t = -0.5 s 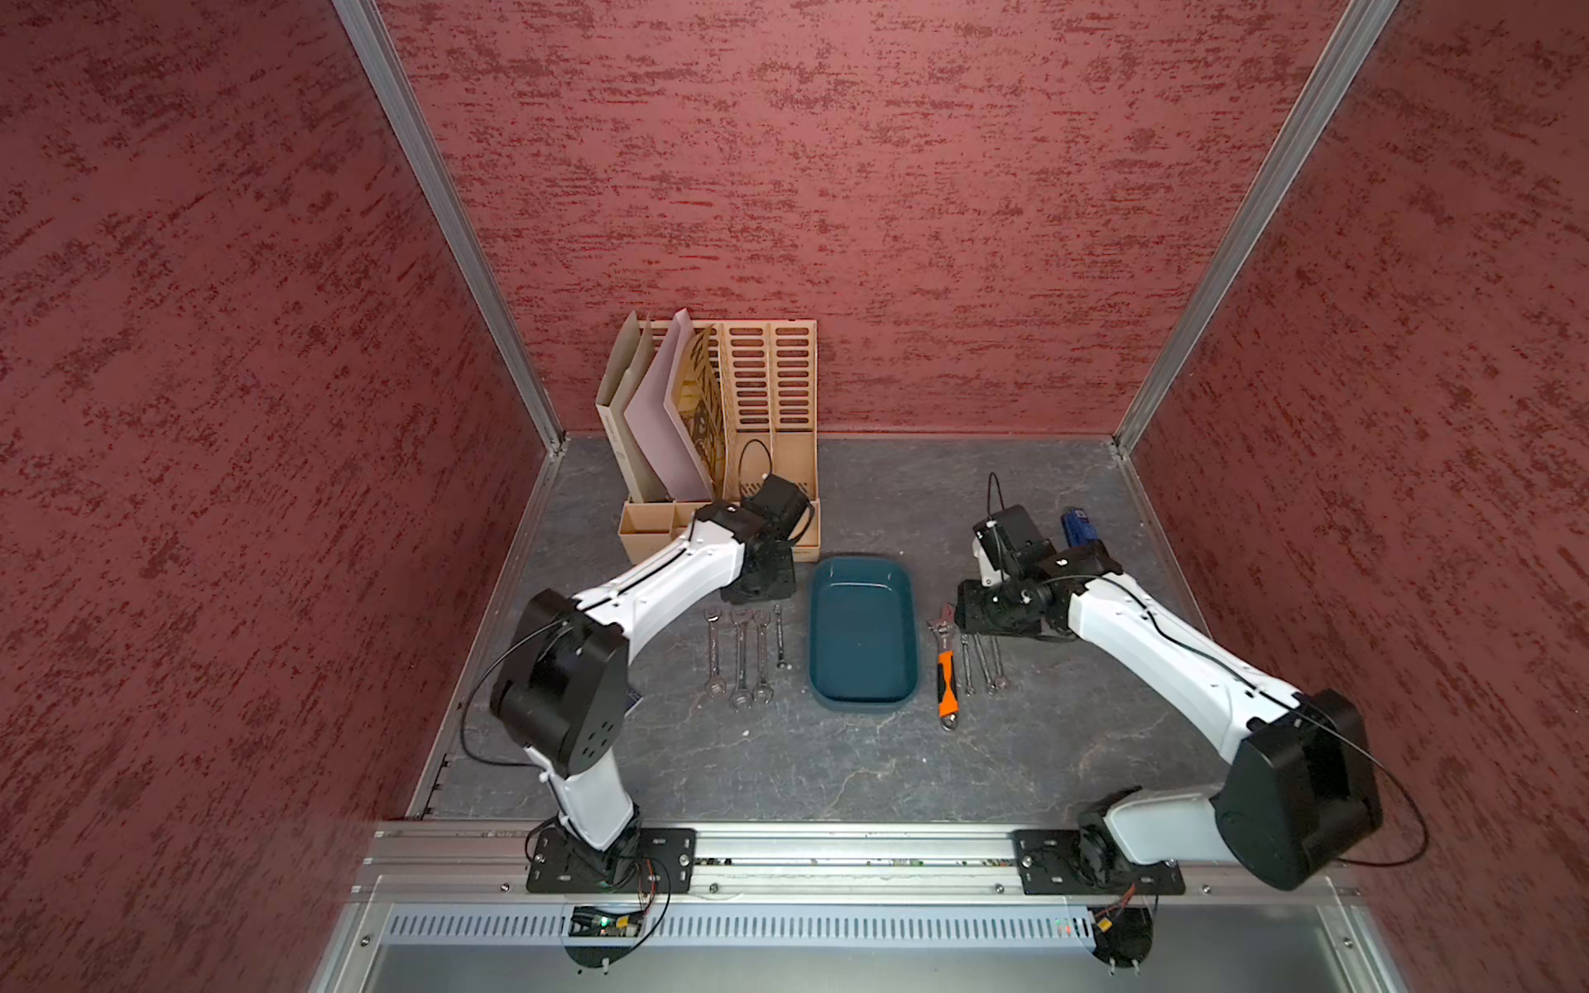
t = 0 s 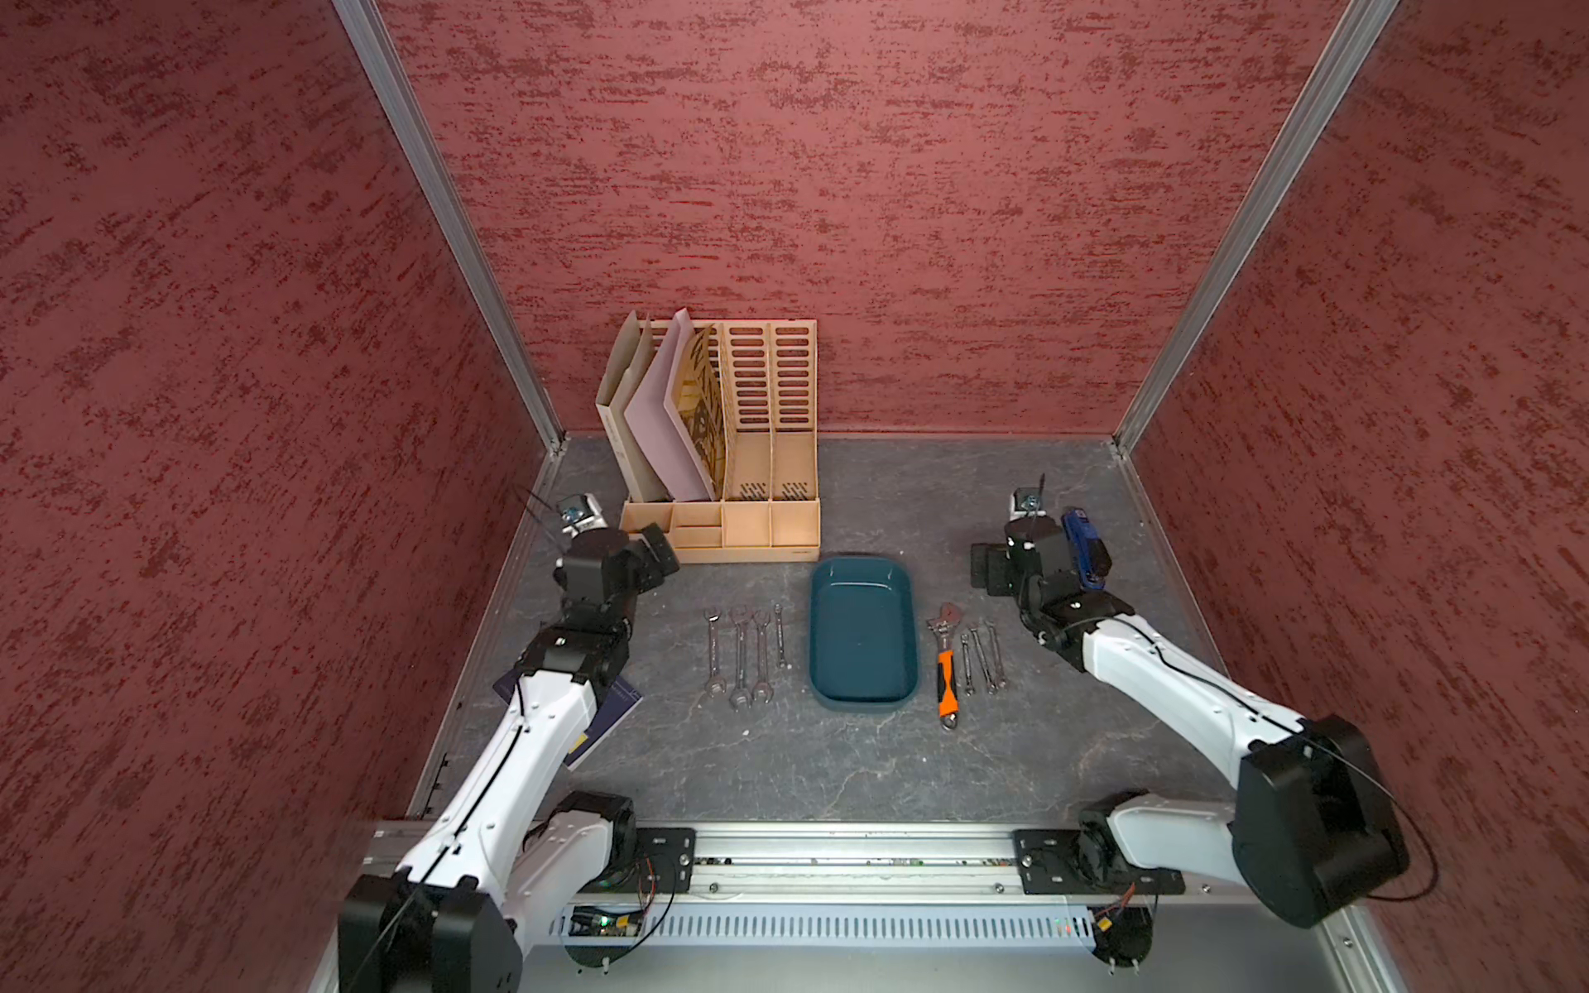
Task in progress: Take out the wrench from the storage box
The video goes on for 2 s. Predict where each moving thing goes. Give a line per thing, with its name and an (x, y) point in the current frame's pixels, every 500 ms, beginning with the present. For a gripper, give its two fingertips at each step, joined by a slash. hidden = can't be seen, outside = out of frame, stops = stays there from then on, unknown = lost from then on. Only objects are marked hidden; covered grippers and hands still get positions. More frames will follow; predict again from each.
robot's left gripper: (597, 554)/(658, 529) (567, 584)/(629, 564) (600, 570)/(657, 559) (626, 544)/(683, 543) (626, 550)/(682, 547)
robot's right gripper: (983, 549)/(1046, 549) (1042, 530)/(1106, 539) (1020, 554)/(1080, 561) (1009, 552)/(1067, 554) (1008, 551)/(1065, 553)

